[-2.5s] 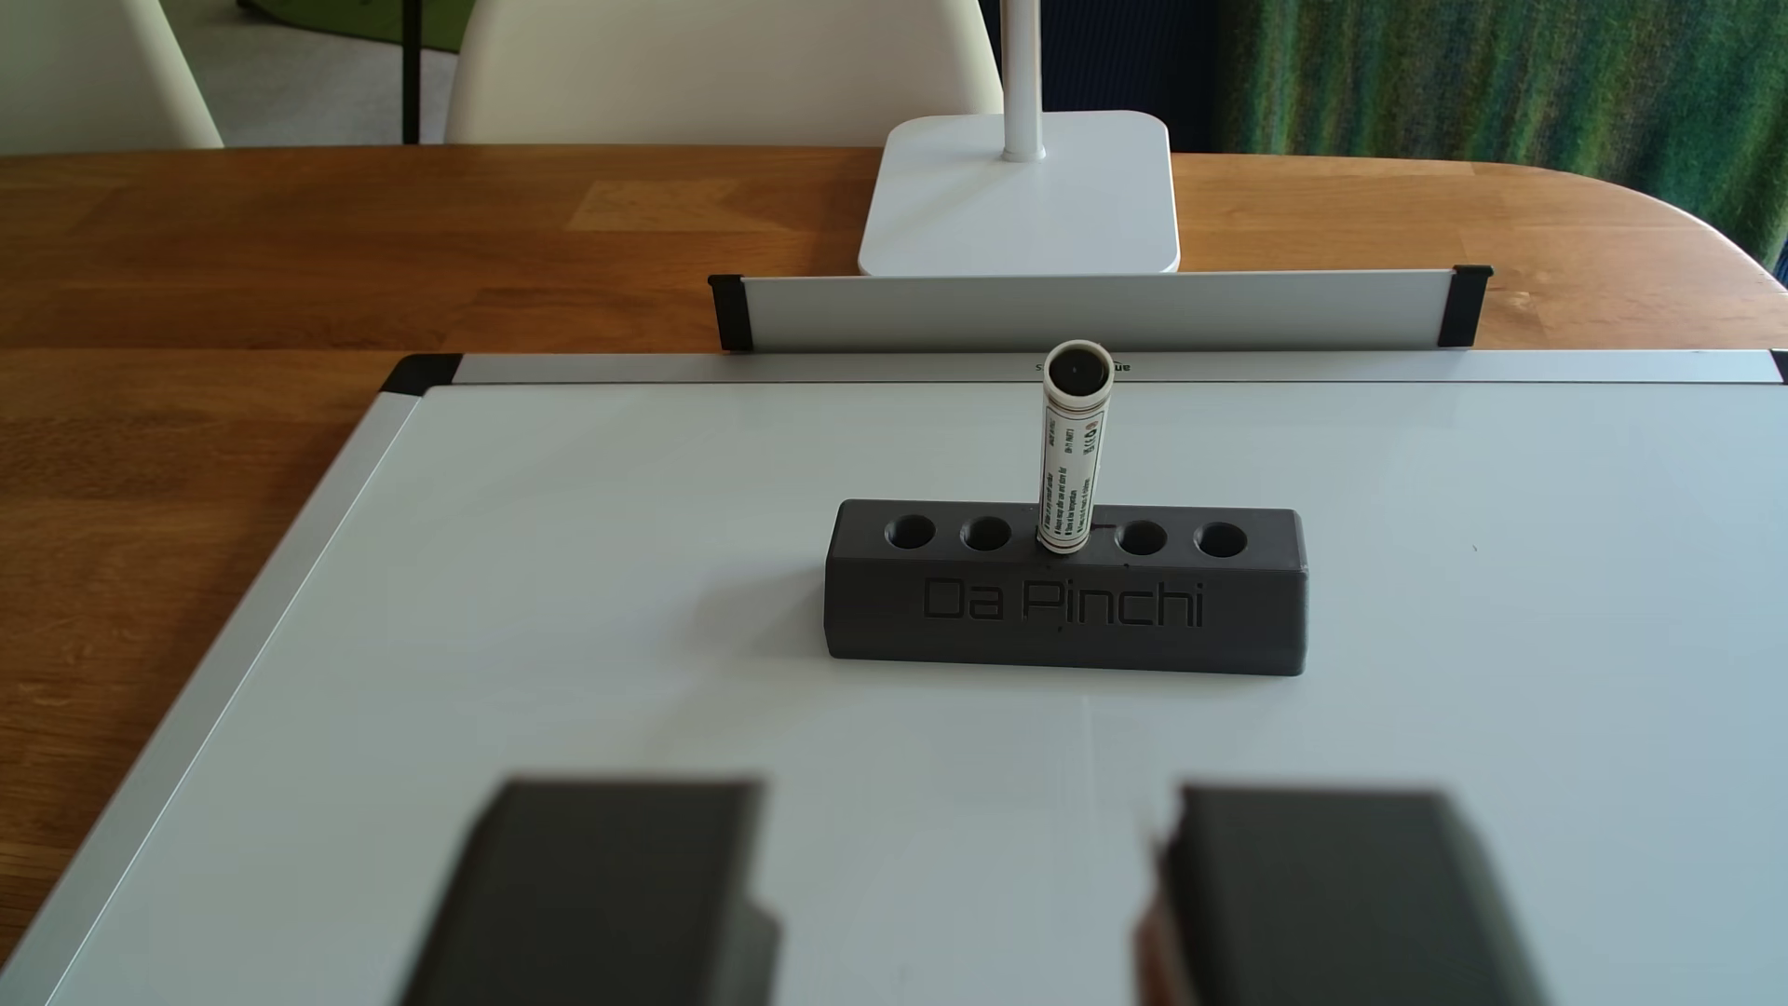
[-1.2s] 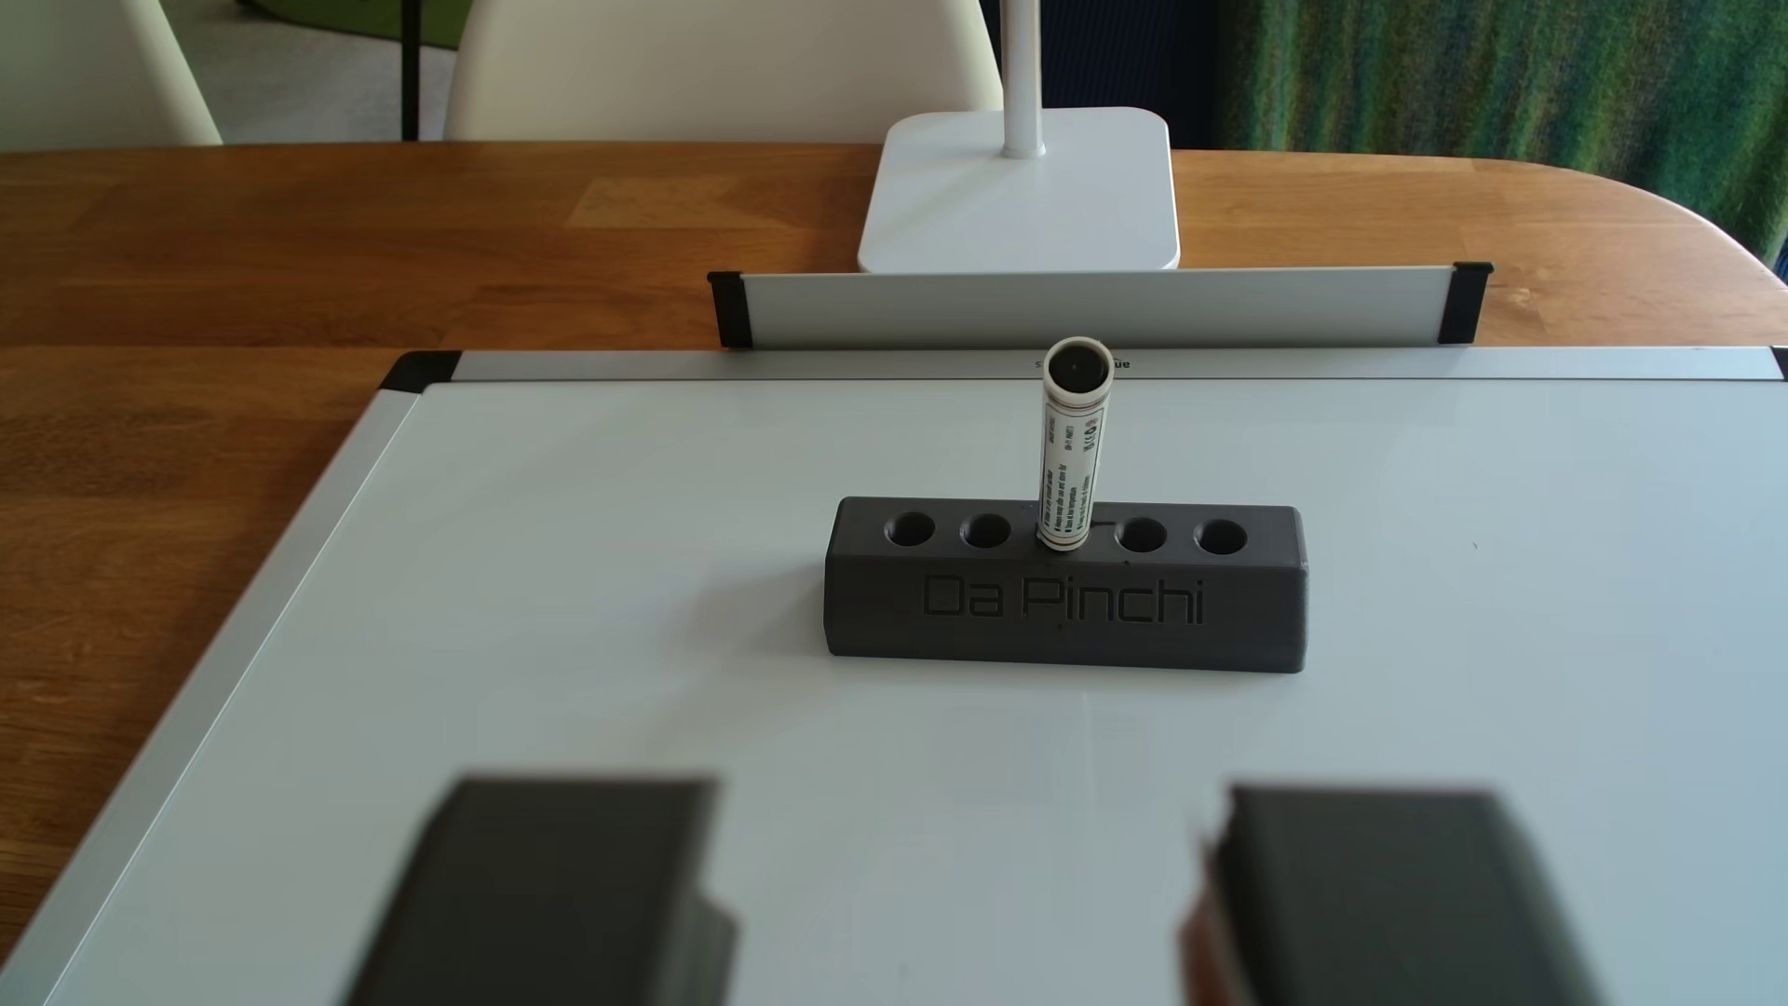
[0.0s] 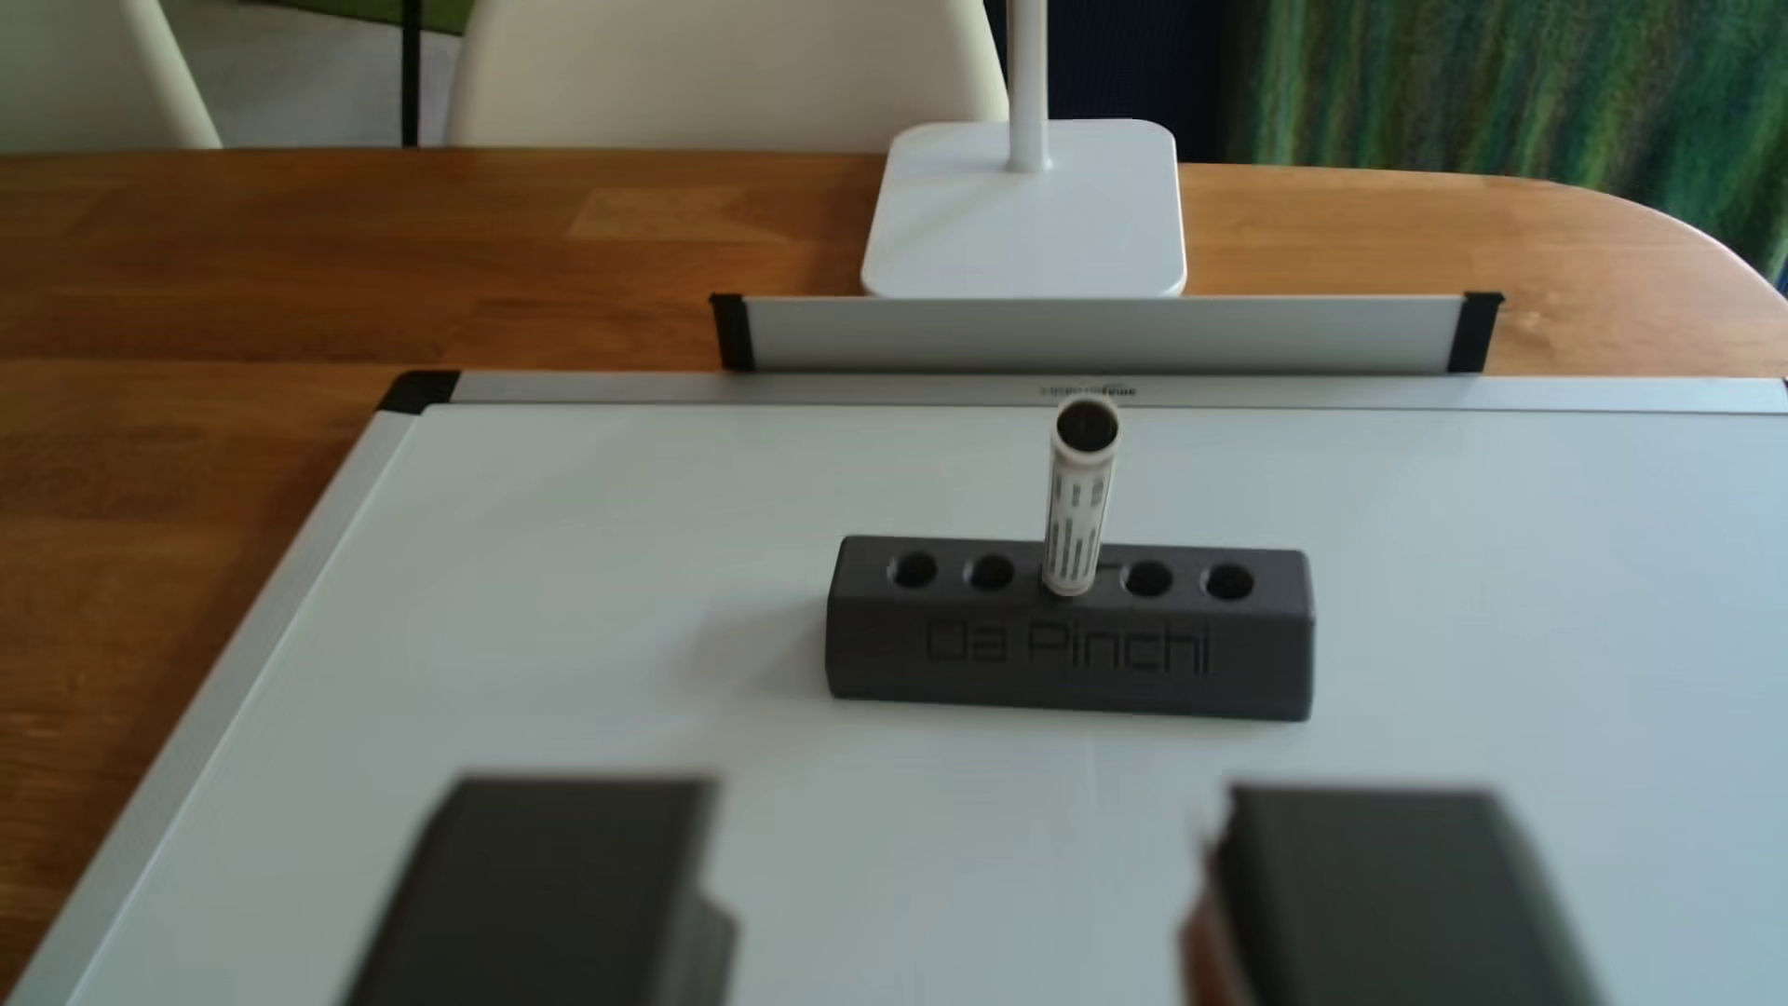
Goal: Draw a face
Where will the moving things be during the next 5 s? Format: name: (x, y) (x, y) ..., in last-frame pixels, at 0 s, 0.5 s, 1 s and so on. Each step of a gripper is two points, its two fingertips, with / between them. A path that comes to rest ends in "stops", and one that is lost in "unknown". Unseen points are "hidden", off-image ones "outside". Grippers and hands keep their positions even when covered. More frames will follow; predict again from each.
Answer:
whiteboard marker: (1078, 497) (1033, 530) (982, 597) (902, 800) (867, 913) (896, 890) (916, 858) (902, 788) (913, 736) (920, 708) (912, 694)

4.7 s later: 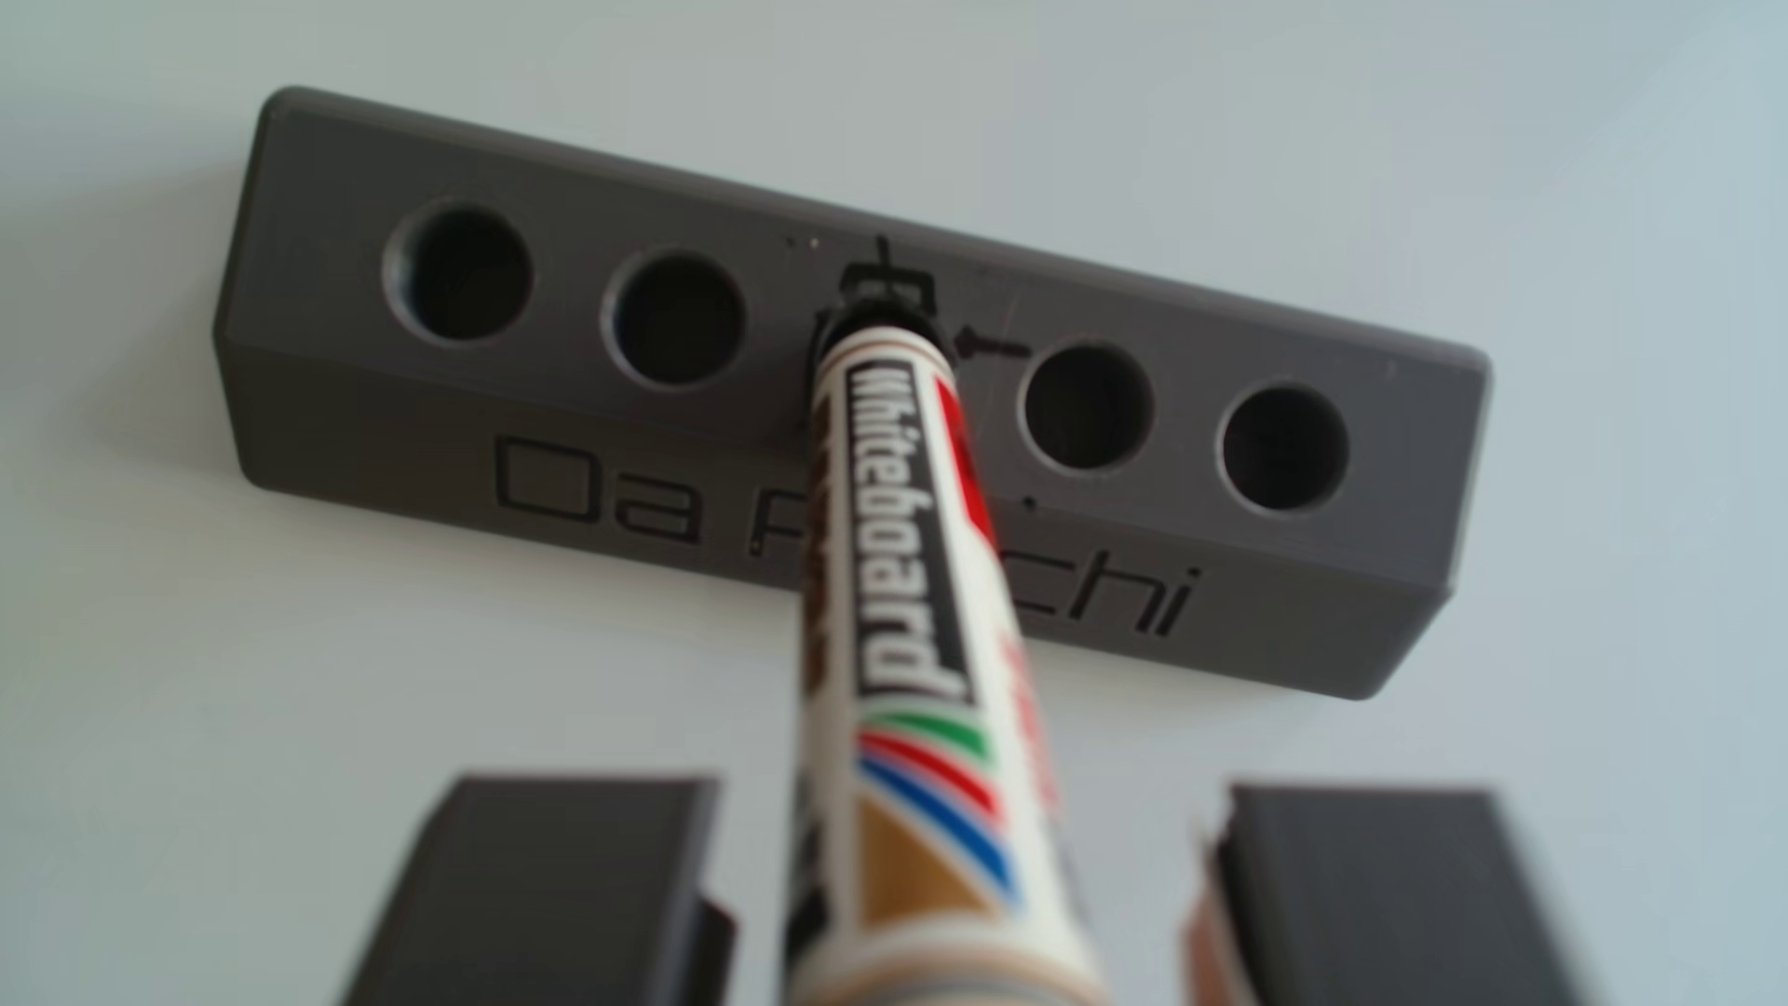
whiteboard marker: (922, 699) (905, 690) (911, 687) (942, 710) (971, 713) (975, 695) (958, 692) (958, 691) (958, 690) (958, 672) (958, 649)
black two-finger gripper: (715, 782)/(1229, 791) (715, 782)/(1229, 791) (715, 782)/(1226, 788) (745, 782)/(1195, 788) (763, 782)/(1176, 788) (784, 782)/(1157, 787) (816, 782)/(1127, 785) stops

